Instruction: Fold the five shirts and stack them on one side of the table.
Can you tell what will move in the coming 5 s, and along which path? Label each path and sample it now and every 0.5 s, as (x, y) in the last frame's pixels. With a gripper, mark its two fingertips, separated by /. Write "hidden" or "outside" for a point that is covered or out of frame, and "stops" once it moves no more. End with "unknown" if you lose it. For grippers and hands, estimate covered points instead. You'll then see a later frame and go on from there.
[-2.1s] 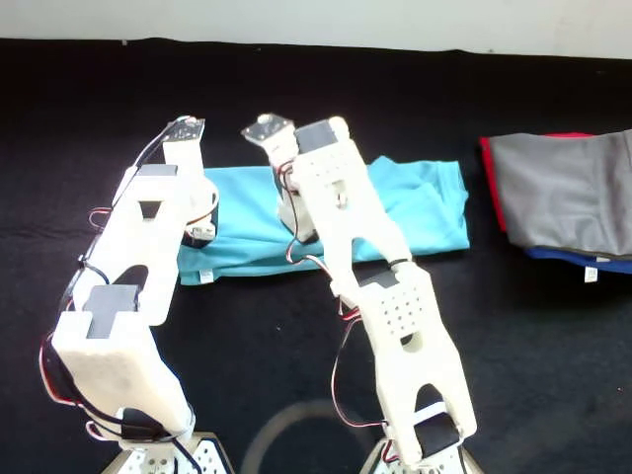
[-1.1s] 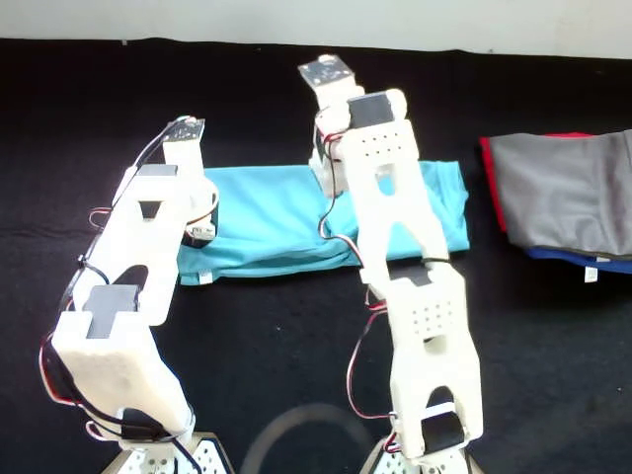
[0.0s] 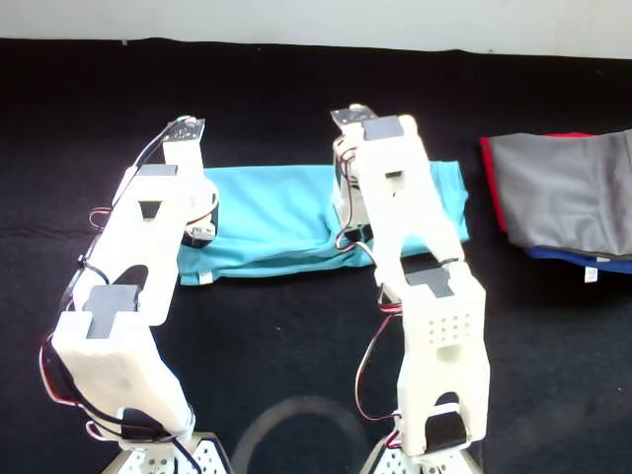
turquoise shirt: (316, 216) (313, 213) (313, 213) (313, 213) (313, 213) (314, 213) (304, 214) (276, 216) (248, 218) (246, 219) (261, 218)
left gripper: (199, 244)/(189, 244) (199, 244)/(189, 244) (199, 244)/(189, 244) (193, 238)/(163, 241) (194, 231)/(150, 236) (199, 227)/(170, 230) (201, 222)/(189, 222) (212, 213)/(201, 212) (224, 204)/(213, 202) (261, 202)/(251, 199) (316, 204)/(305, 201)
right gripper: (361, 241)/(372, 238) (359, 208)/(370, 205) (337, 216)/(355, 211) (360, 193)/(389, 187) (387, 187)/(421, 180) (411, 217)/(443, 211) (430, 251)/(458, 247) (423, 296)/(447, 292) (416, 341)/(437, 337) (413, 360)/(433, 355) (415, 360)/(433, 356)

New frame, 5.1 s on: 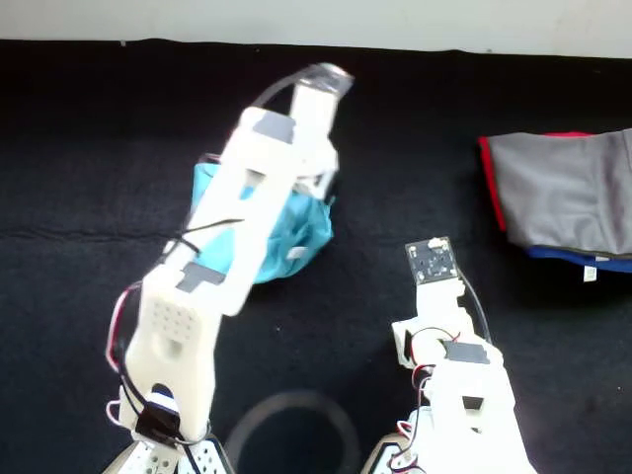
turquoise shirt: (264, 218) (270, 219) (266, 219) (258, 218) (256, 217) (256, 217) (256, 217) (256, 217) (258, 217) (271, 215) (302, 209)
left gripper: (327, 204)/(316, 201) (271, 200)/(247, 195) (228, 196)/(215, 195) (207, 195)/(197, 194) (189, 191)/(175, 190) (155, 203)/(138, 204) (135, 259)/(120, 261) (138, 301)/(126, 303) (140, 305)/(128, 307) stops
right gripper: (415, 360)/(433, 356) (415, 360)/(433, 356) (415, 360)/(433, 356) (415, 360)/(433, 356) (418, 346)/(440, 342) (409, 309)/(439, 302) (350, 243)/(388, 236) (301, 203)/(335, 198) (301, 200)/(321, 197) (310, 194)/(323, 192) (336, 184)/(348, 180)

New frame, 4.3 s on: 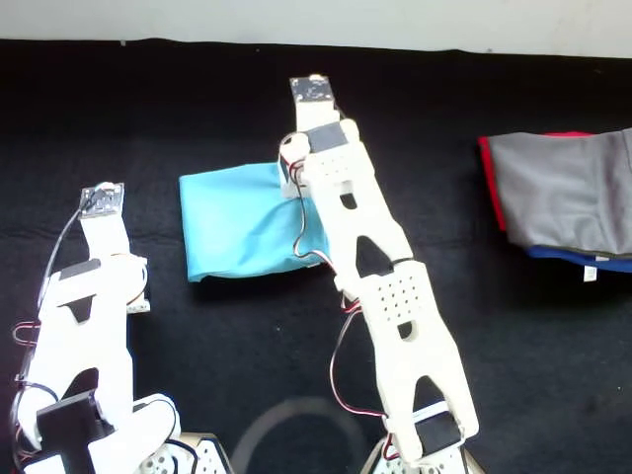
turquoise shirt: (259, 217) (290, 211) (320, 206) (405, 195) (525, 180) (562, 181) (576, 180) stops
right gripper: (300, 199)/(313, 197) (326, 188)/(338, 185) (351, 177)/(363, 173) (438, 173)/(450, 170) (567, 173)/(579, 171) (619, 186)/(630, 185) (621, 191)/(630, 190) (619, 183)/(630, 184) (614, 160)/(630, 164) outside outside

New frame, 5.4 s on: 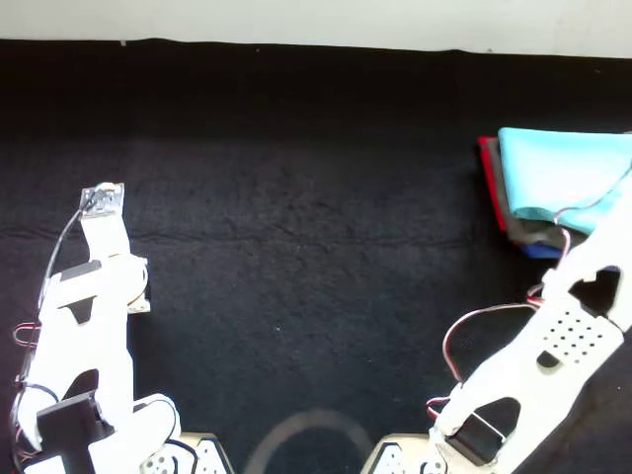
left gripper: (141, 307)/(129, 309) (141, 307)/(129, 309) (141, 307)/(129, 309) (141, 307)/(129, 309) (141, 307)/(129, 309) (139, 306)/(127, 308) (127, 303)/(116, 305) (116, 299)/(104, 302) (125, 343)/(114, 346) (152, 372)/(140, 373) (171, 379)/(159, 379)
right gripper: outside (557, 161)/(583, 162) (555, 192)/(574, 194) (545, 205)/(563, 206) (533, 211)/(551, 212) (521, 220)/(539, 220) (504, 237)/(522, 236) (486, 253)/(506, 252) (460, 327)/(479, 328) (436, 380)/(454, 383) (426, 394)/(443, 396)

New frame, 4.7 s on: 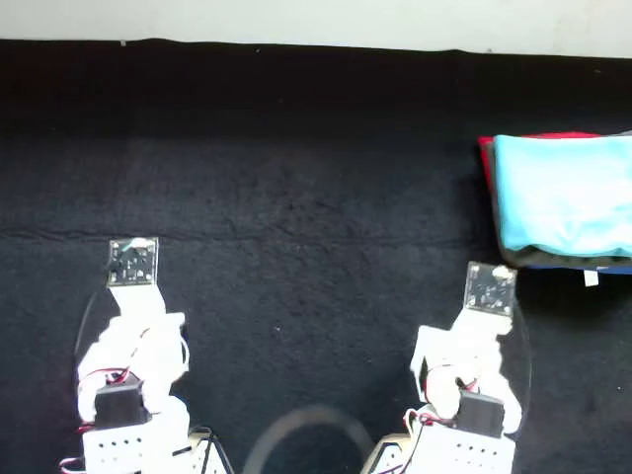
left gripper: (166, 376)/(154, 376) (175, 380)/(163, 380) (184, 385)/(172, 384) (193, 389)/(181, 388) stops

